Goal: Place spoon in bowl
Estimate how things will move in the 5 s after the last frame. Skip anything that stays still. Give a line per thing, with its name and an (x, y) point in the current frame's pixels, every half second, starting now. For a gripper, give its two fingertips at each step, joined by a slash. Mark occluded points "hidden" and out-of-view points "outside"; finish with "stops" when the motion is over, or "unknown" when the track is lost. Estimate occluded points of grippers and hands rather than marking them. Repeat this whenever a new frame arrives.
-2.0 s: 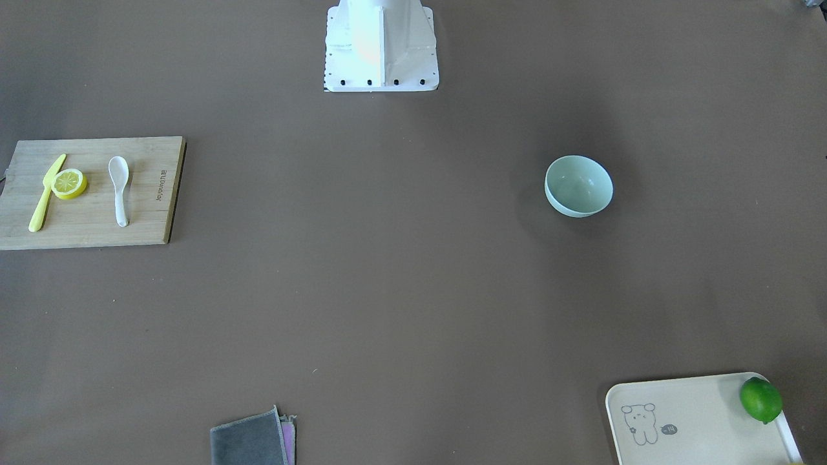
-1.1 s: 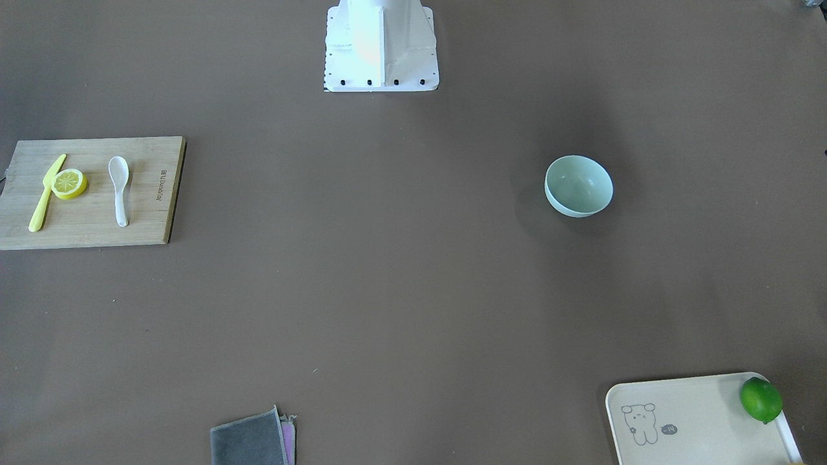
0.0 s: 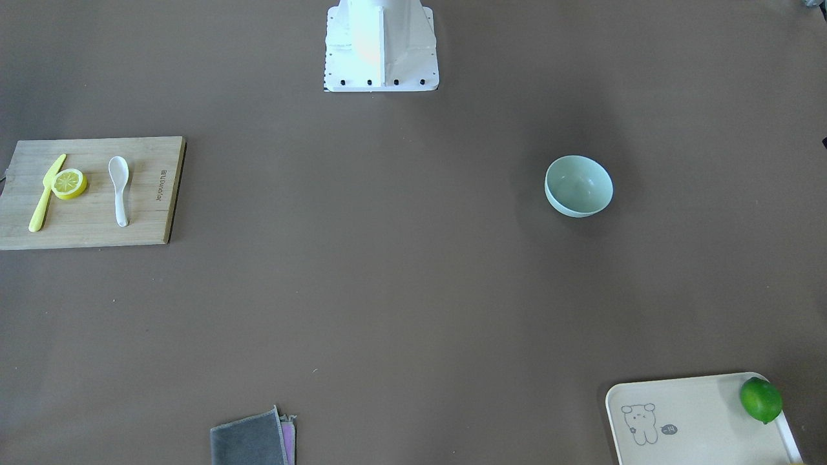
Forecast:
pale green bowl: (578, 186) (578, 186) (578, 186) (578, 186) (577, 186) (576, 186) (575, 186) (563, 185) (497, 181) (445, 175) (418, 170)
robot's left gripper: outside/(826, 143) outside/(793, 148) (761, 163)/(715, 155) (686, 170)/(643, 163) (643, 181)/(602, 174) (628, 192)/(592, 185) (618, 198)/(590, 193) (597, 194)/(596, 194) (533, 193)/(531, 193) (453, 178)/(451, 178) (427, 177)/(425, 176)
robot's right gripper: outside outside outside (25, 200)/outside (51, 196)/(2, 218) (63, 195)/(15, 215) (72, 194)/(24, 214) (74, 195)/(27, 215) (101, 200)/(53, 216) (136, 200)/(90, 214) (145, 198)/(100, 211)

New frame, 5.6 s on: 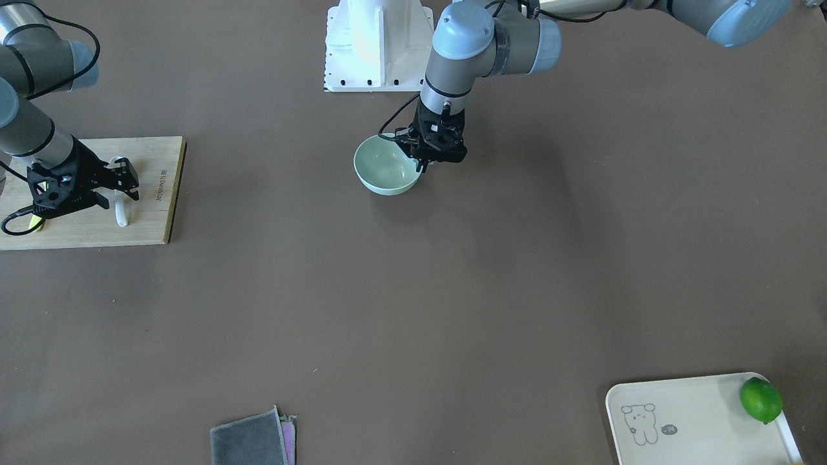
white spoon: (119, 187) (120, 187) (121, 186) (155, 189) (196, 193) (242, 195) (334, 180) (383, 173) stops
robot's left gripper: (421, 173)/(419, 173) (422, 172)/(420, 172) (421, 171)/(419, 171) (422, 169)/(415, 169) (472, 165)/(434, 157) (572, 179)/(527, 167) (616, 186)/(569, 174) (618, 187)/(571, 175) (618, 188)/(572, 175) (625, 189)/(578, 177) (704, 192)/(653, 180)
robot's right gripper: (138, 198)/(109, 207) (131, 200)/(119, 204) (129, 198)/(121, 201) (136, 199)/(128, 202) (181, 208)/(173, 211) (297, 195)/(288, 196) (373, 173)/(365, 173) (390, 183)/(382, 183) (394, 185)/(377, 185) (393, 177)/(348, 175) (284, 188)/(232, 189)

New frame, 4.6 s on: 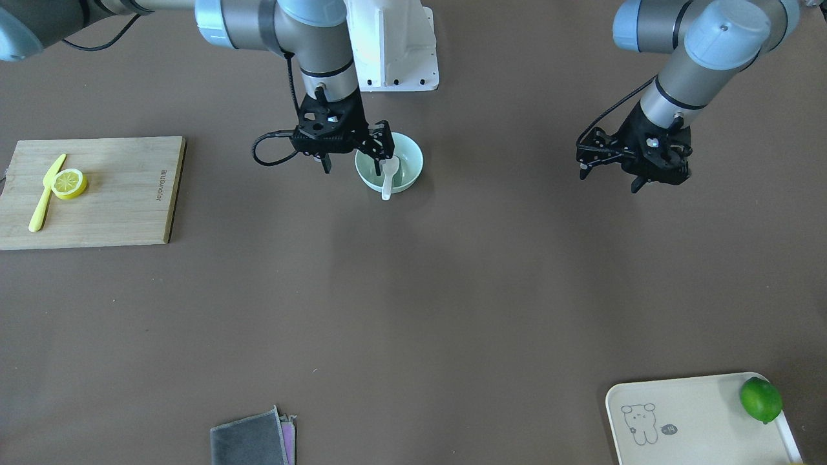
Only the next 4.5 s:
robot's left gripper: (633, 190)/(585, 178) (732, 191)/(680, 178) outside/(778, 164) outside/(804, 143) outside/(809, 143) outside/(812, 145) outside/(818, 144) outside/(825, 143) stops
robot's right gripper: (378, 175)/(330, 173) (251, 195)/(197, 198) (98, 201)/(37, 212) outside outside outside outside outside outside outside

